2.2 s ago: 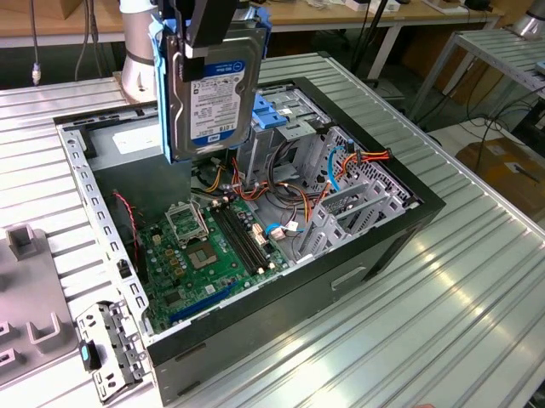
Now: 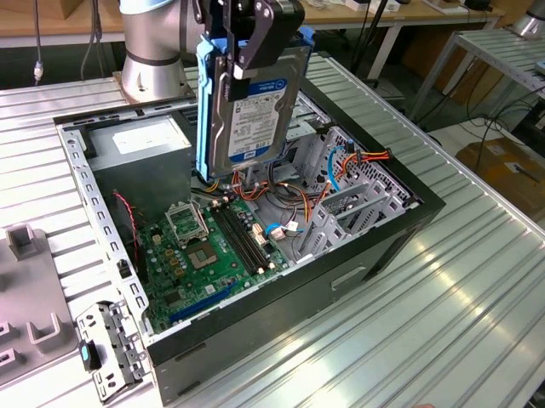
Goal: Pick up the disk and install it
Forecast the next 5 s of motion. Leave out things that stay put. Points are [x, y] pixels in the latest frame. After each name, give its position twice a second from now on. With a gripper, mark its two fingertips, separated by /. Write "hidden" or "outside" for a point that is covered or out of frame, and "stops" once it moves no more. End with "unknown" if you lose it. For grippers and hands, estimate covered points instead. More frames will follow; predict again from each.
hard disk in blue caddy: [250, 105] [267, 109] [284, 113] [299, 113] [301, 113] [302, 113] [302, 114] [313, 120] [325, 127] [337, 131] [347, 133]
gripper: [226, 86]/[240, 102] [244, 92]/[259, 108] [265, 90]/[281, 106] [279, 89]/[295, 104] [280, 88]/[296, 104] [280, 88]/[296, 104] [281, 88]/[296, 103] [290, 94]/[307, 109] [307, 103]/[324, 119] [325, 107]/[342, 123] [341, 106]/[359, 121]

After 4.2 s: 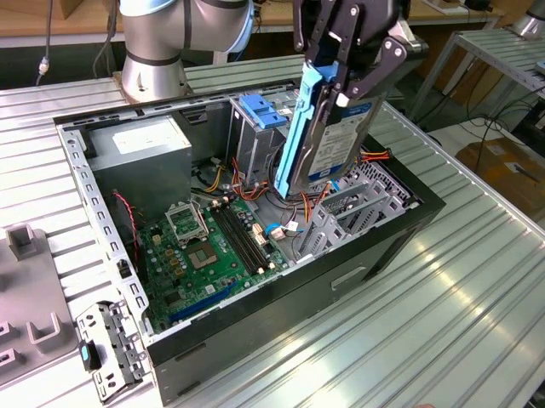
hard disk in blue caddy: [330, 130] [341, 132] [351, 134] [362, 136] [373, 137] [377, 139] [378, 140] [378, 140] [378, 142] [377, 144] [375, 147]
gripper: [314, 105]/[331, 121] [332, 107]/[350, 122] [346, 106]/[364, 121] [354, 113]/[372, 129] [364, 114]/[382, 129] [369, 118]/[386, 133] [370, 118]/[387, 133] [370, 118]/[387, 133] [370, 118]/[387, 133] [368, 123]/[385, 138] [366, 126]/[382, 140]

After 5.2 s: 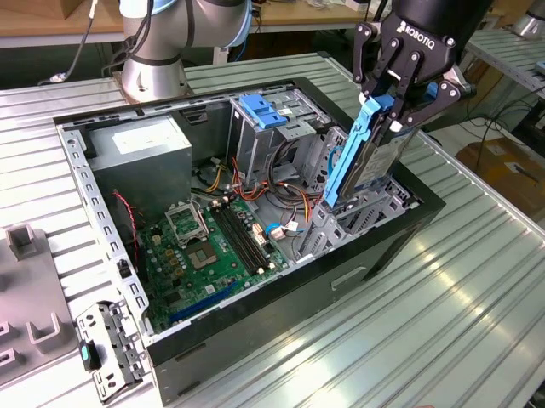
hard disk in blue caddy: [374, 149] [373, 151] [371, 153] [370, 155] [370, 155] [370, 156] [370, 157] [362, 172] [344, 210] [337, 225] [337, 225]
gripper: [366, 127]/[382, 141] [365, 129]/[381, 144] [364, 131]/[380, 145] [363, 133]/[379, 148] [363, 136]/[378, 150] [362, 137]/[377, 152] [362, 137]/[377, 152] [362, 138]/[377, 152] [361, 138]/[377, 153] [356, 143]/[375, 161] [356, 151]/[369, 165]

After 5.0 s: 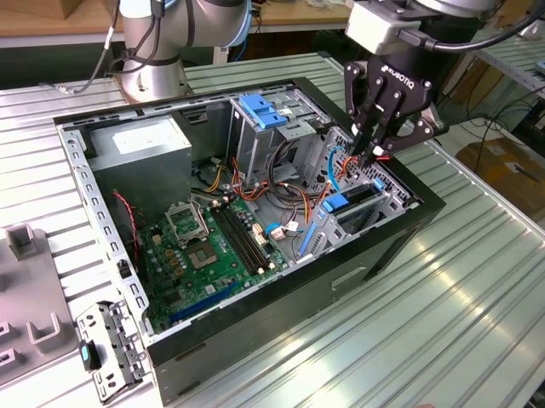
gripper: [356, 151]/[369, 165] [359, 163]/[360, 164] [355, 172]/[355, 172] [352, 177]/[352, 177] [351, 178]/[351, 179] [351, 178]/[351, 179] [351, 178]/[351, 179] [351, 178]/[351, 179] [360, 175]/[361, 175] [373, 170]/[374, 171] [376, 168]/[377, 168]

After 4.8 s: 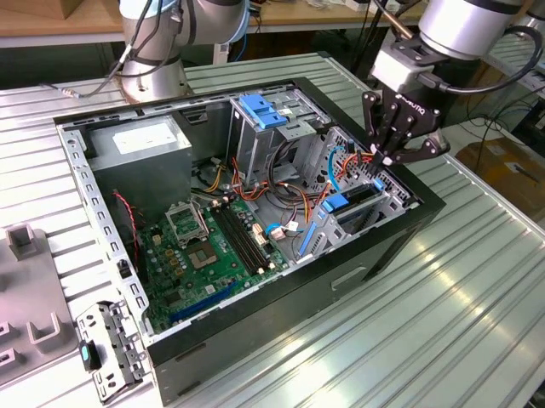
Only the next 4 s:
gripper: [376, 168]/[376, 169] [378, 165]/[378, 165] [382, 162]/[383, 162] [387, 159]/[387, 159] [390, 154]/[391, 154] [390, 153]/[391, 153] [391, 153]/[391, 153] [392, 151]/[393, 152] [394, 149]/[394, 149]

